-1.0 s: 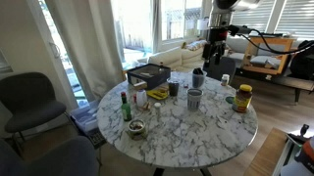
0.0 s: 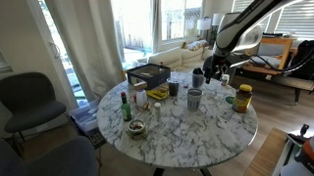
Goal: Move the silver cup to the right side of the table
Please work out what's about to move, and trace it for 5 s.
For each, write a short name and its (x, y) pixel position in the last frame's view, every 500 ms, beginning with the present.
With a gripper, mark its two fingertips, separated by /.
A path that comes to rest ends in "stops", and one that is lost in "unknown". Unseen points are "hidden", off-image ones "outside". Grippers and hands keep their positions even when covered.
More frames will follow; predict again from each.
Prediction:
silver cup: (194, 99) (194, 99) (194, 99) (194, 99) (194, 97) (201, 90) (222, 77) (223, 71) (223, 71) (222, 73) (219, 74)
gripper: (218, 79)/(208, 83) (216, 82)/(206, 85) (205, 84)/(196, 85) (204, 91)/(198, 91) (200, 91)/(199, 91) (204, 83)/(203, 83) (229, 71)/(228, 71) (229, 66)/(229, 66) (234, 68)/(234, 68) (230, 69)/(229, 69) (224, 70)/(224, 69)

